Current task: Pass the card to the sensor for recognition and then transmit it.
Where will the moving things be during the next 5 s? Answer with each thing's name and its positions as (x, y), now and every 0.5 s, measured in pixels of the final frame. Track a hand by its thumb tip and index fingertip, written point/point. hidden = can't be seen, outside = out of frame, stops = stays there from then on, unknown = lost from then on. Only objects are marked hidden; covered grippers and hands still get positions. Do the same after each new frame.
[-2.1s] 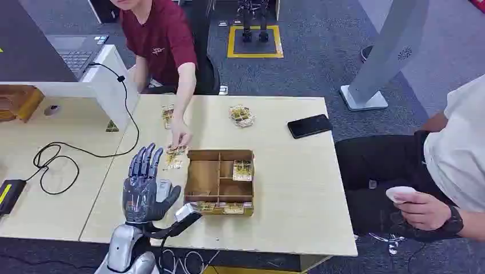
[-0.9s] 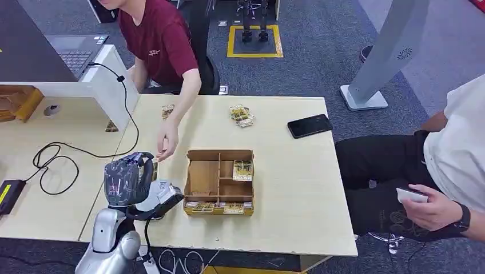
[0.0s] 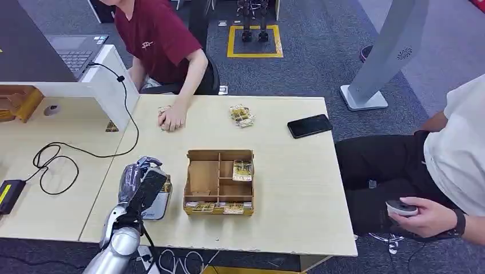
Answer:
yellow printed card: (161, 183) (149, 184) (138, 186) (136, 187) (140, 188) (144, 190) (145, 187) (146, 184) (145, 178) (140, 158) (135, 139)
white handheld controller: (404, 210) (402, 228) (400, 246) (398, 254) (396, 255) (394, 256) (403, 244) (415, 230) (421, 216) (407, 204) (392, 192)
left robot hand: (163, 175)/(160, 163) (149, 179)/(145, 169) (135, 183)/(131, 175) (131, 185)/(128, 177) (134, 184)/(132, 176) (138, 184)/(136, 175) (140, 182)/(138, 172) (141, 180)/(140, 169) (141, 174)/(141, 162) (139, 153)/(139, 142) (136, 131)/(137, 122)
human hand on the left: (160, 121)/(163, 127) (159, 121)/(162, 127) (159, 120)/(162, 127) (159, 120)/(162, 127) (159, 119)/(164, 127) (160, 118)/(166, 126) (162, 118)/(167, 126) (166, 118)/(168, 126) (166, 117)/(166, 127) (156, 118)/(158, 128) (146, 118)/(149, 129)
human hand on the right: (401, 199)/(390, 215) (399, 219)/(389, 235) (397, 238)/(387, 254) (395, 247)/(386, 263) (392, 249)/(384, 264) (390, 250)/(382, 265) (400, 236)/(390, 252) (413, 219)/(400, 236) (420, 202)/(405, 220) (404, 191)/(392, 206) (388, 179)/(379, 192)

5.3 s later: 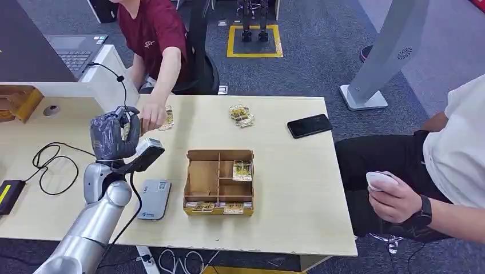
yellow printed card: (132, 127) (143, 123) (155, 118) (159, 115) (159, 113) (165, 113) (164, 113) (161, 119) (162, 123) (160, 122) (164, 117)
white handheld controller: (383, 185) hidden hidden hidden hidden (419, 177) (411, 181) (407, 184) (403, 188) (401, 192) (399, 195)
left robot hand: (135, 119)/(136, 111) (148, 131)/(138, 109) (162, 143)/(140, 107) (185, 178)/(169, 136) (213, 230)/(219, 194) (219, 247)/(230, 213) (219, 237)/(229, 202) (220, 228)/(227, 191) (220, 225)/(227, 187) (218, 221)/(225, 183) (214, 217)/(220, 179)
human hand on the left: (140, 118)/(143, 129) (149, 115)/(150, 125) (158, 112)/(157, 120) (163, 110)/(161, 117) (163, 110)/(162, 116) (165, 109)/(163, 115) (166, 110)/(162, 117) (165, 115)/(162, 123) (165, 116)/(165, 124) (163, 115)/(166, 123) (161, 116)/(164, 122)
human hand on the right: (378, 173)/(371, 183) (408, 166)/(400, 172) (437, 159)/(429, 161) (450, 157)/(441, 157) (434, 163)/(425, 164) (414, 171)/(405, 174) (406, 174)/(398, 178) (402, 177)/(395, 182) (400, 182)/(391, 187) (398, 185)/(389, 191) (396, 188)/(388, 194)

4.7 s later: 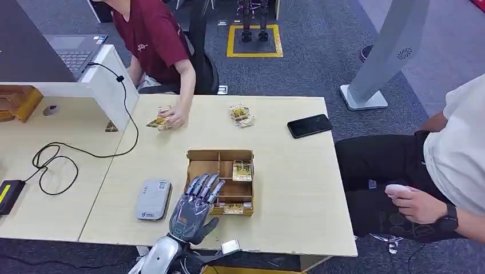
white handheld controller: (400, 193) (400, 195) (401, 193) (404, 190) (409, 185) (413, 182) (408, 184) (401, 190) (407, 195) (414, 200) (430, 207)
left robot hand: (217, 220)/(224, 182) (213, 216)/(219, 177) (213, 211)/(218, 184) (214, 206)/(218, 191) (220, 205)/(222, 179) (223, 205)/(225, 170) (222, 206)/(225, 167) (218, 202)/(218, 163) (209, 193)/(205, 153) (200, 184)/(192, 143) (196, 179)/(184, 136)
human hand on the left: (161, 115)/(165, 123) (162, 115)/(164, 122) (163, 114)/(164, 124) (163, 114)/(164, 124) (163, 114)/(164, 124) (164, 114)/(164, 124) (163, 115)/(164, 124) (167, 119)/(169, 128) (179, 131)/(183, 137) (190, 142)/(196, 146) (197, 142)/(202, 145)
human hand on the right: (397, 187)/(389, 193) (397, 188)/(389, 194) (398, 187)/(389, 193) (399, 183)/(391, 189) (404, 178)/(396, 184) (408, 175)/(400, 180) (404, 177)/(396, 183) (398, 182)/(388, 190) (404, 186)/(395, 195) (411, 190)/(401, 199) (426, 196)/(418, 206)

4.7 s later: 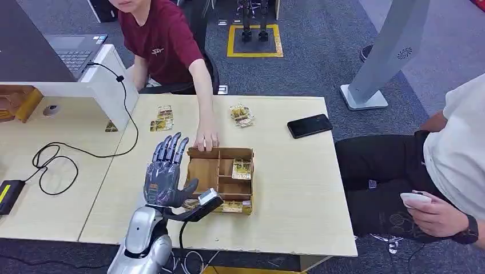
brown compartment box: (219, 180) (217, 172) (217, 170) (219, 173) (219, 174) (219, 175) (219, 175) (219, 175) (219, 175) (219, 178) (219, 181)
yellow printed card: (232, 206) (229, 198) (230, 194) (233, 198) (233, 199) (233, 200) (233, 200) (233, 200) (233, 200) (232, 203) (231, 206)
yellow printed card: (199, 204) (197, 195) (198, 191) (200, 197) (200, 198) (199, 200) (199, 200) (199, 200) (198, 201) (197, 203) (196, 205)
white handheld controller: (417, 202) (440, 210) (456, 207) (453, 181) (434, 174) (417, 169) (409, 171) (402, 173) (395, 175) (394, 177) (392, 178)
left robot hand: (196, 181)/(187, 139) (196, 178)/(183, 134) (196, 201)/(184, 156) (210, 234)/(208, 190) (229, 241)/(235, 200) (244, 245)/(256, 208) (241, 238)/(253, 201) (239, 232)/(251, 195) (237, 226)/(248, 190) (236, 221)/(246, 188) (235, 217)/(244, 185)
human hand on the left: (195, 146)/(202, 150) (199, 139)/(202, 142) (200, 135)/(203, 139) (199, 141)/(202, 145) (190, 148)/(202, 146) (183, 154)/(202, 148) (184, 155)/(202, 148) (186, 156)/(202, 149) (187, 157)/(202, 150) (188, 158)/(203, 152) (188, 160)/(203, 154)
human hand on the right: (414, 191)/(404, 201) (435, 200)/(427, 210) (452, 198)/(443, 206) (449, 174)/(440, 177) (430, 168)/(421, 171) (413, 163)/(405, 167) (406, 165)/(398, 169) (398, 167)/(390, 172) (392, 169)/(384, 174) stops

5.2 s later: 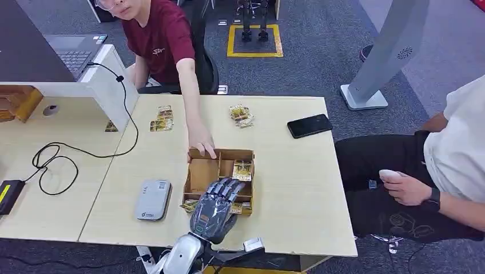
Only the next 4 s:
yellow printed card: (231, 207) (231, 193) (230, 178) (216, 155) (192, 126) (192, 126) (186, 122) (167, 126) (149, 131)
white handheld controller: (392, 179) (421, 161) (449, 143) (441, 144) (407, 157) (408, 160) (399, 242) hidden hidden
left robot hand: (234, 215)/(243, 185) (234, 198)/(241, 177) (234, 182)/(239, 170) (222, 158)/(225, 149) (201, 129)/(203, 120) (196, 130)/(198, 122) (196, 139)/(187, 95) (121, 173)/(101, 135) (47, 206)/(15, 175)
human hand on the left: (189, 160)/(203, 155) (185, 154)/(204, 153) (182, 148)/(206, 150) (186, 135)/(206, 141) (195, 117)/(205, 127) (198, 123)/(202, 131) (189, 127)/(187, 135) (170, 128)/(167, 138) (151, 129)/(147, 141)
human hand on the right: (389, 172)/(381, 177) (421, 154)/(412, 159) (453, 137)/(444, 142) (443, 138)/(434, 144) (405, 152)/(398, 158) (406, 155)/(399, 161) (396, 232)/(390, 250) outside outside

